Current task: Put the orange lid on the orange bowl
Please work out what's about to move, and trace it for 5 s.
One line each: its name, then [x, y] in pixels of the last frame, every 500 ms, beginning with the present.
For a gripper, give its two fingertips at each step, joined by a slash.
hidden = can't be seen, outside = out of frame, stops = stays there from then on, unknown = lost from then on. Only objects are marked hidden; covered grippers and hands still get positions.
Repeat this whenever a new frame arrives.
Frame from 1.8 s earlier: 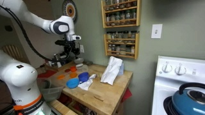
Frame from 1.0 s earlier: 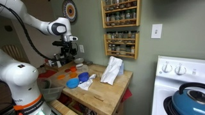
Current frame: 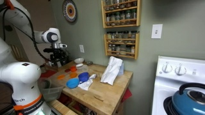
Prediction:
gripper: [64, 65]/[55, 64] [61, 68]/[53, 68] [60, 73]/[52, 73] [61, 73]/[53, 73] [63, 74]/[56, 74] [64, 76]/[58, 76] [65, 77]/[58, 77] [65, 77]/[58, 77] [65, 77]/[59, 77] [65, 77]/[59, 76] [66, 77]/[61, 76]

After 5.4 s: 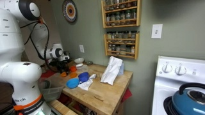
orange lid: [64, 74] [67, 73] [70, 72] [71, 73] [72, 73] stops
gripper: [67, 74]/[62, 74] [70, 72]/[65, 71] [74, 72]/[69, 71] [75, 73]/[70, 72] [74, 74]/[70, 73] [75, 74]/[71, 73] stops

